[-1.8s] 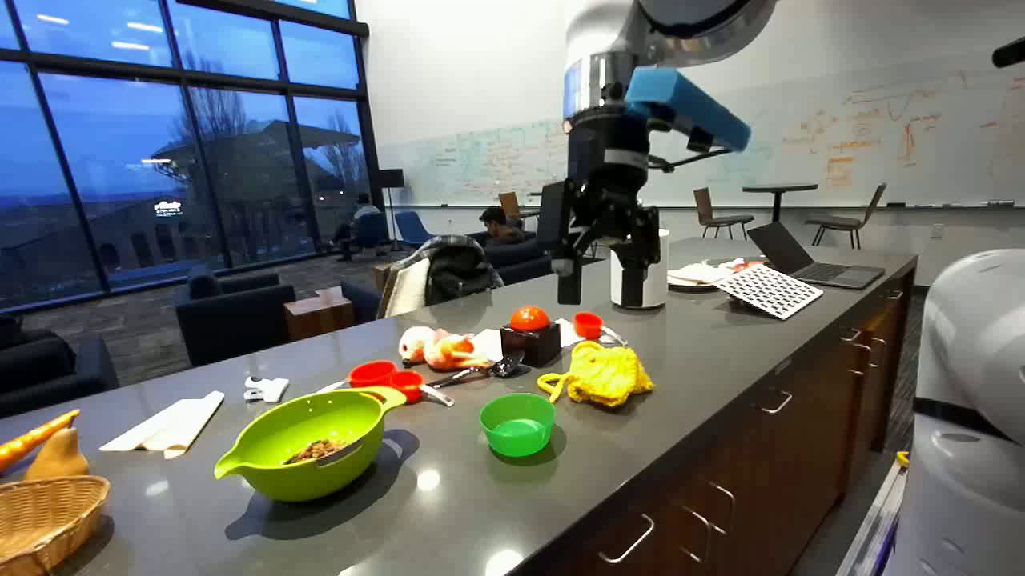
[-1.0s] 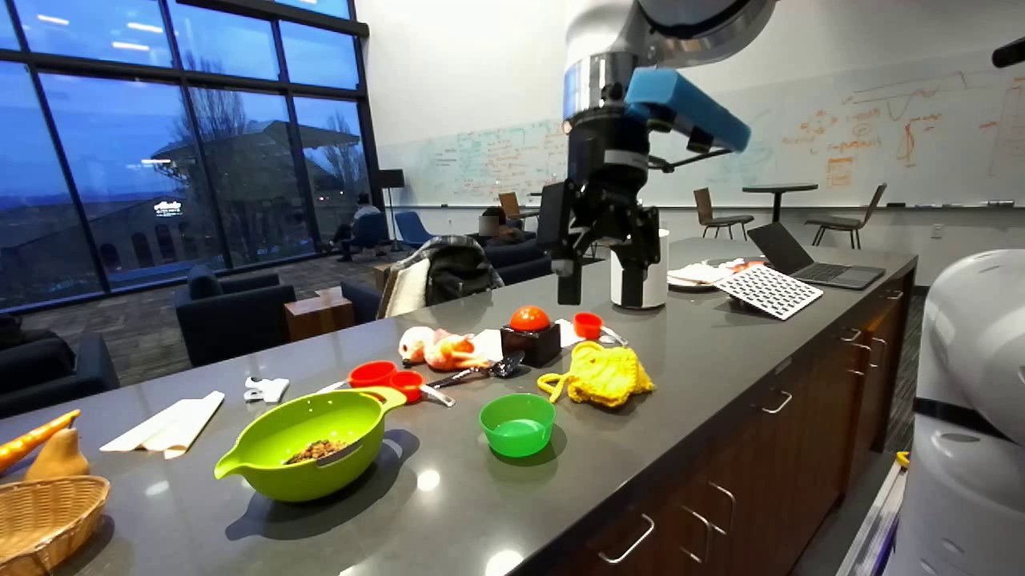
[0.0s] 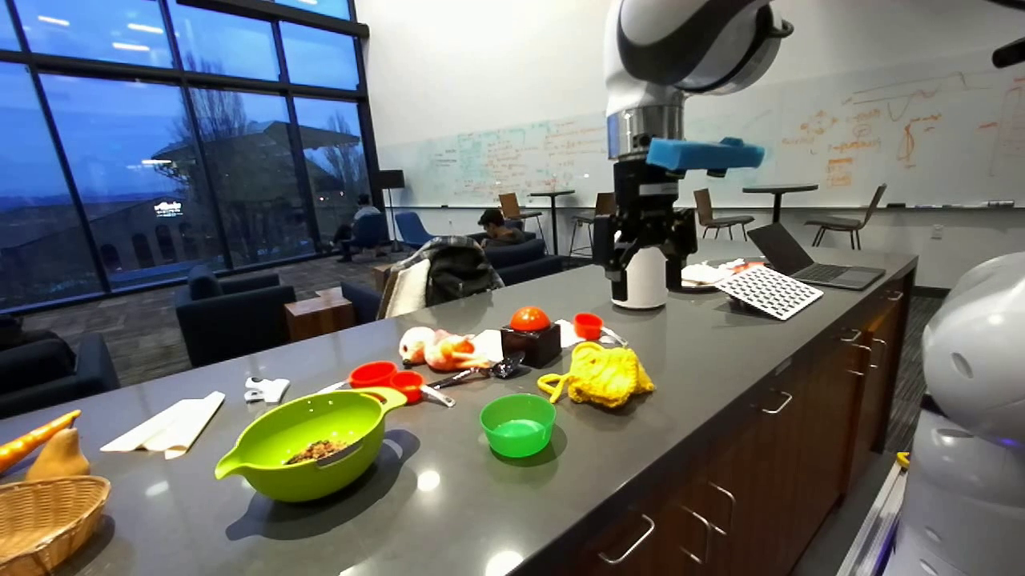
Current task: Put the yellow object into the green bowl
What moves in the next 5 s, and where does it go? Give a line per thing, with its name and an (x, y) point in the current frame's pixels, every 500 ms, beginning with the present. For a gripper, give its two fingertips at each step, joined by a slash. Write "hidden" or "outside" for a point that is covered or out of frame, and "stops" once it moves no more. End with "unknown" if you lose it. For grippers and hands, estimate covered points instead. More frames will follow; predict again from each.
gripper: (670, 290)/(621, 301) (669, 291)/(620, 302) (667, 315)/(621, 325) (641, 331)/(597, 338) (607, 317)/(564, 324) (602, 311)/(559, 318) (615, 318)/(572, 325) (620, 332)/(577, 336) (626, 353)/(584, 355) (645, 372)/(602, 375) (636, 377)/(609, 377)

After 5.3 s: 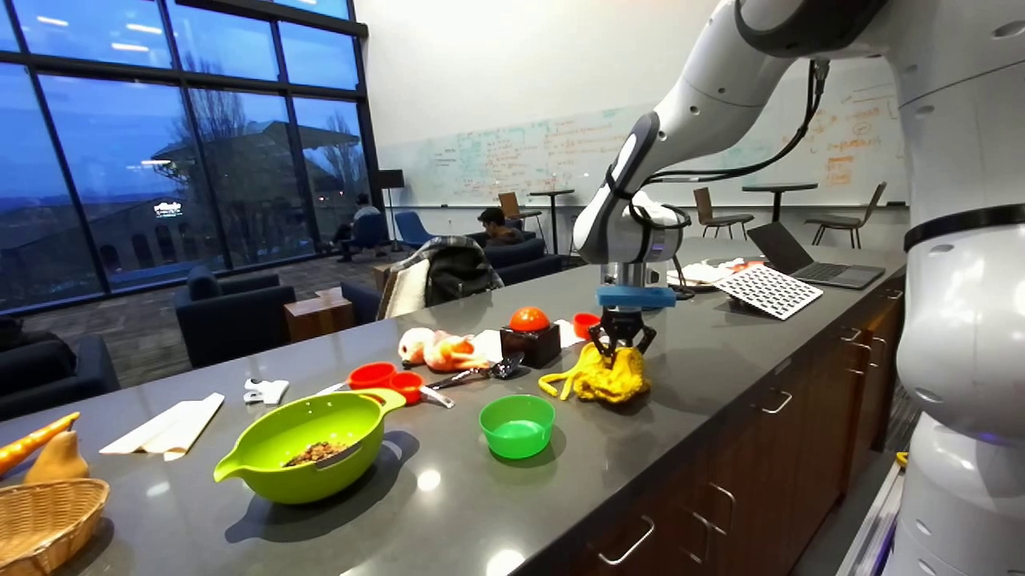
yellow knitted cloth: (605, 374) (606, 367) (620, 330) (622, 303) (607, 319) (593, 336) (566, 363) (544, 391) (533, 403) (533, 409) (543, 393)
small green bowl: (517, 426) (517, 426) (517, 426) (517, 426) (517, 426) (517, 426) (517, 426) (517, 426) (516, 424) (514, 420) (535, 404)
gripper: (626, 376)/(613, 376) (621, 357)/(615, 357) (622, 315)/(616, 314) (619, 287)/(613, 286) (597, 297)/(590, 297) (586, 313)/(579, 313) (552, 346)/(545, 347) (529, 374)/(522, 376) (526, 386)/(520, 388) (533, 394)/(526, 395) (557, 390)/(550, 391)

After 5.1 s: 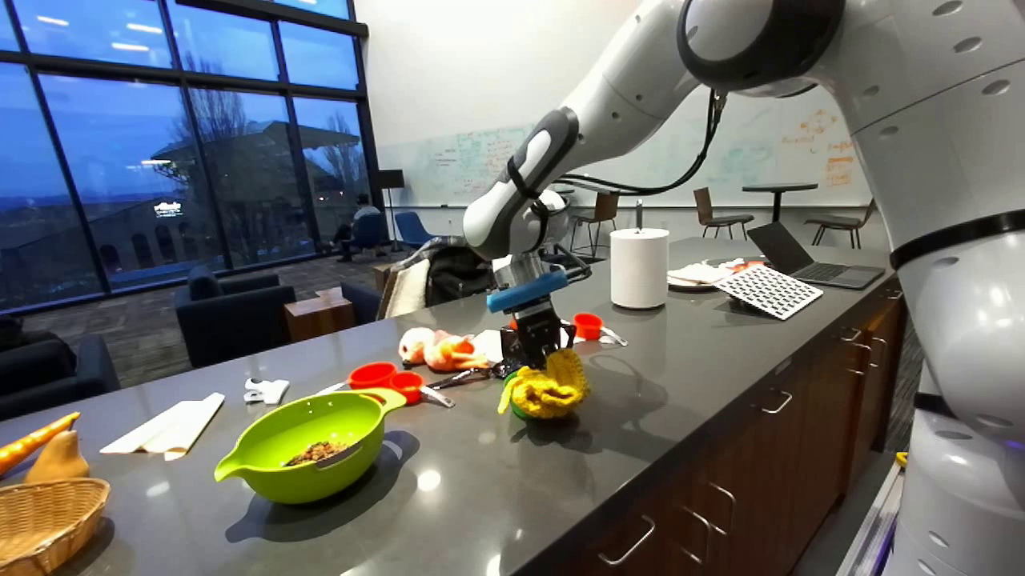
yellow knitted cloth: (546, 387) (551, 377) (555, 370) (576, 360) (600, 355) (603, 354) (594, 355) stops
small green bowl: (541, 398) (548, 387) (553, 379) (573, 368) (596, 363) (601, 362) (594, 363) stops
gripper: (562, 386)/(556, 388) (566, 375)/(560, 378) (569, 371)/(563, 373) (590, 369)/(586, 371) (619, 367)/(614, 369) (627, 363)/(615, 369) (608, 358)/(603, 360) (600, 352)/(595, 353) (600, 366)/(595, 368) stops

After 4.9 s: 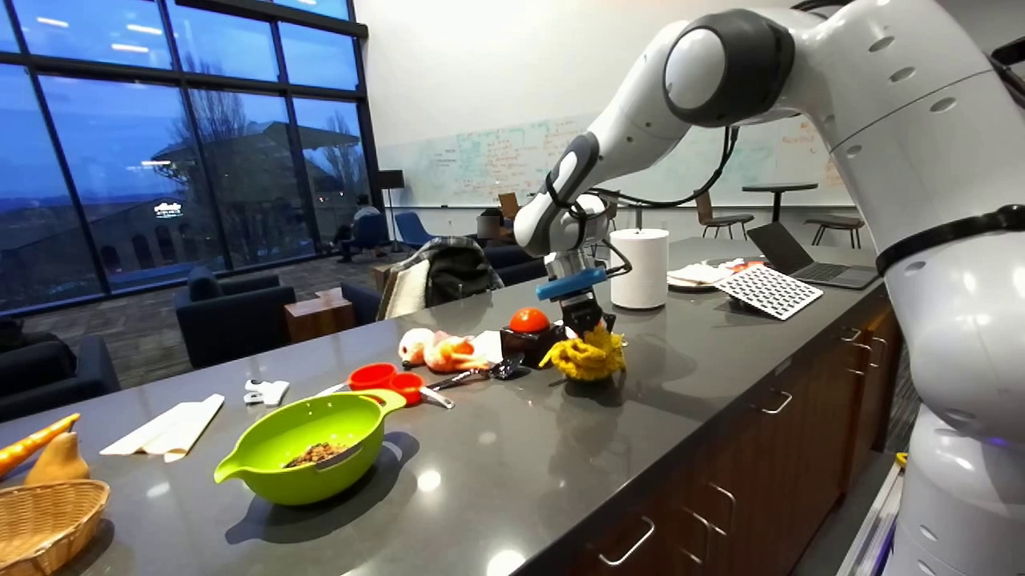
gripper: (600, 366)/(595, 368) (601, 366)/(595, 368) (602, 365)/(593, 368) (608, 354)/(578, 362) (607, 343)/(566, 353) (599, 321)/(557, 329) (607, 317)/(562, 322) (625, 342)/(577, 346) (635, 361)/(586, 366) (632, 369)/(584, 374) (621, 367)/(574, 373)

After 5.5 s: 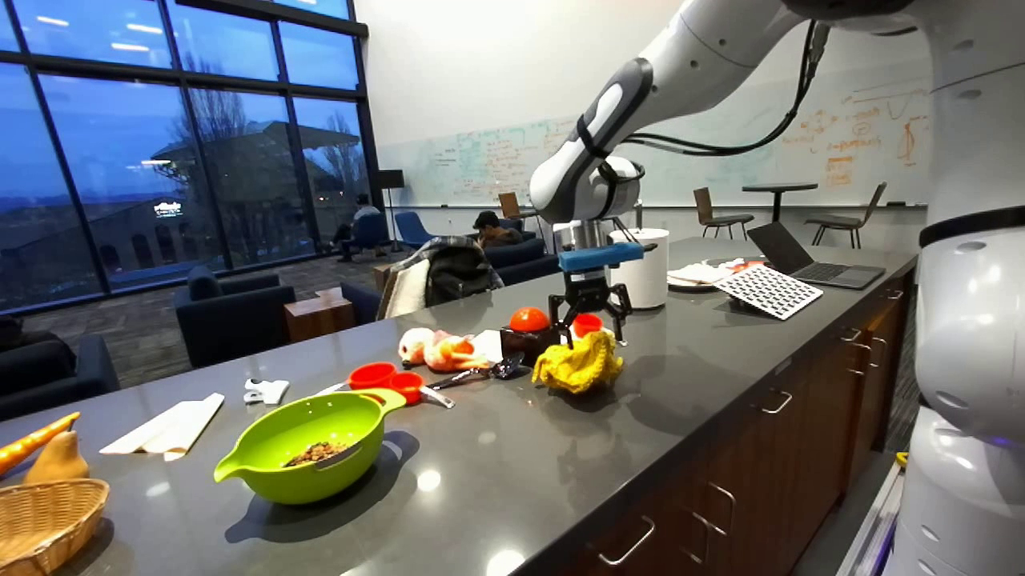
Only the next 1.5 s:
gripper: (617, 341)/(573, 350) (608, 301)/(567, 313) (586, 262)/(543, 273) (579, 243)/(535, 252)

